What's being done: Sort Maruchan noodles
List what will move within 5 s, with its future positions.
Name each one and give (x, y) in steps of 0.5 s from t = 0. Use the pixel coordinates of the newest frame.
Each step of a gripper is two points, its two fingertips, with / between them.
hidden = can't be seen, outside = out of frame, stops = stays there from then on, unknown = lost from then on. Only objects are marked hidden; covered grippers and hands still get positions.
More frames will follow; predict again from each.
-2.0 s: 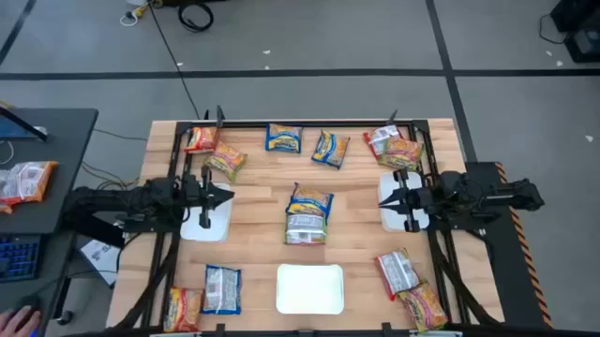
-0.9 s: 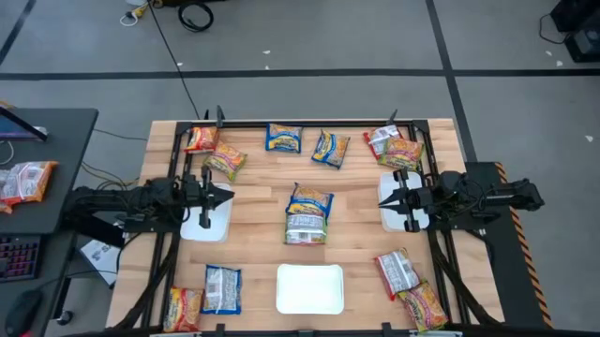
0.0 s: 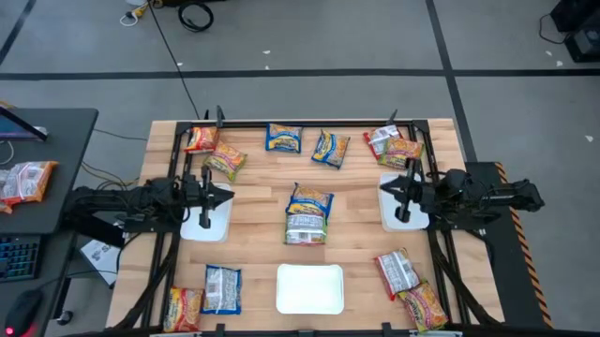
red noodle packet: (397, 273) (397, 273) (397, 273) (397, 273) (397, 273) (397, 273) (397, 273) (398, 270) (395, 269) (379, 271) (349, 274)
robot's right gripper: (379, 186)/(379, 184) (383, 186)/(383, 184) (381, 197)/(380, 197) (368, 239)/(368, 239) (374, 279)/(374, 279) (392, 290)/(386, 279) (390, 282)/(382, 268) (391, 276)/(386, 267) (386, 272)/(386, 272) (391, 282)/(391, 282) (388, 308)/(388, 307)

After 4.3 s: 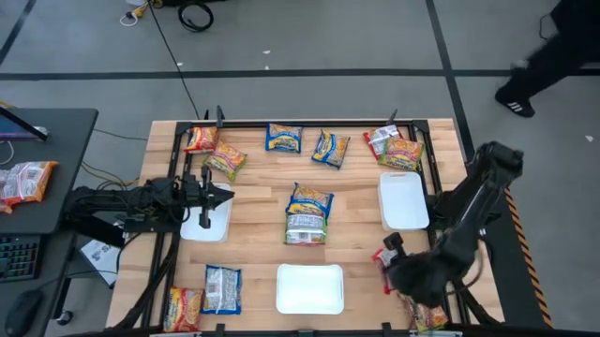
red noodle packet: (391, 270) (361, 272) (330, 275) (300, 278) (293, 288) (290, 295) (291, 300) (290, 292) (289, 281) (286, 284) (284, 286)
robot's right gripper: (384, 271)/(384, 271) (401, 303)/(401, 303) (350, 305)/(350, 305) (297, 275)/(297, 275) (285, 286)/(285, 286) (284, 293)/(284, 292) (284, 302)/(284, 301) (284, 298)/(284, 298) (279, 282)/(279, 281) (282, 299)/(281, 290) (298, 299)/(294, 286)

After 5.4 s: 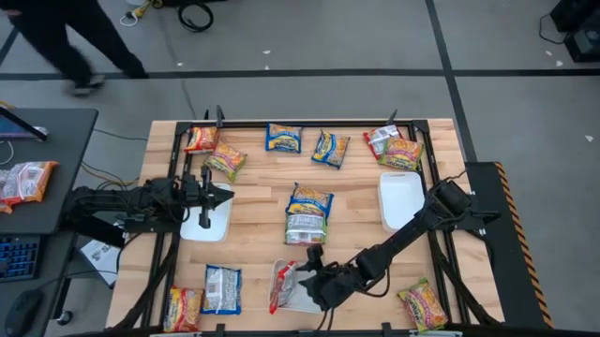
red noodle packet: (283, 286) (284, 292) (282, 297) (279, 299) (278, 291) (277, 285) (276, 285) (287, 283) (299, 278) (296, 273) (293, 268)
white rectangular tray: (304, 288) (304, 293) (303, 297) (300, 298) (297, 295) (296, 293) (298, 294) (305, 289) (311, 282) (309, 279) (308, 276)
robot's right gripper: (298, 281)/(296, 268) (297, 282)/(294, 269) (294, 295)/(290, 284) (292, 273)/(290, 263) (294, 277)/(291, 267) (294, 288)/(292, 276) (305, 303)/(301, 291) (321, 301)/(316, 290) (316, 275)/(313, 265) (302, 280)/(301, 268) (300, 275)/(300, 267)

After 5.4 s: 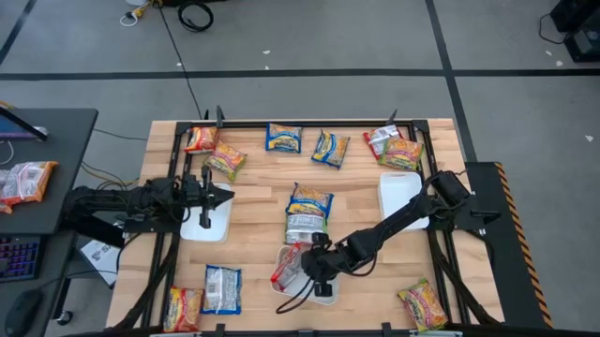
robot's right gripper: (303, 271)/(304, 263) (291, 265)/(291, 256) (324, 283)/(323, 273) (329, 253)/(328, 243) (309, 205)/(311, 189) (317, 162)/(323, 145) (328, 139)/(336, 125) (336, 121)/(347, 110) (346, 118)/(357, 109) (353, 114)/(364, 107) (353, 103)/(364, 95)

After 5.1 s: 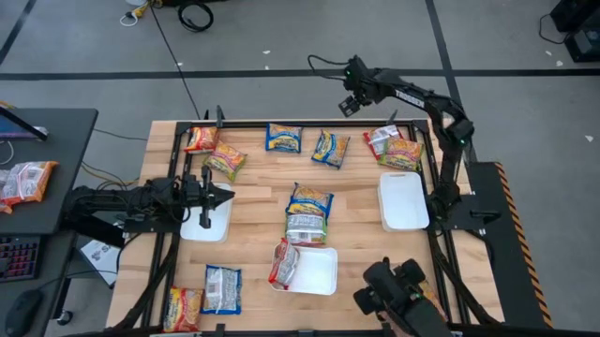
red noodle packet: (384, 141) (386, 142) (388, 142) (373, 144) (332, 166) (348, 183) (366, 208) (338, 189) (339, 191) (341, 185) (341, 184)
robot's right gripper: (354, 107)/(365, 100) (368, 132)/(377, 123) (374, 143)/(380, 138) (360, 139)/(360, 138) (331, 161)/(331, 161) (346, 183)/(346, 183) (355, 209)/(355, 208) (316, 186)/(317, 183) (327, 202)/(321, 191) (334, 207)/(325, 201) (355, 194)/(346, 187)

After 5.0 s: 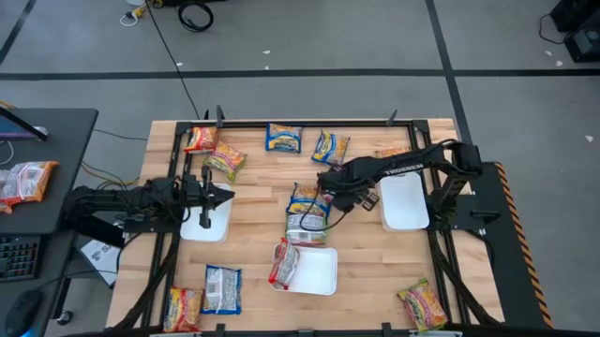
red noodle packet: (341, 184) (343, 185) (333, 184) (327, 182) (329, 179) (327, 174) (320, 168) hidden hidden (314, 166) (314, 166)
robot's right gripper: (355, 194)/(346, 187) (361, 211)/(352, 205) (325, 201)/(318, 193) (341, 195)/(331, 194) (342, 194)/(332, 194) (330, 182)/(329, 182) (306, 181)/(306, 181) (313, 180)/(307, 171) (320, 188)/(310, 175) stops

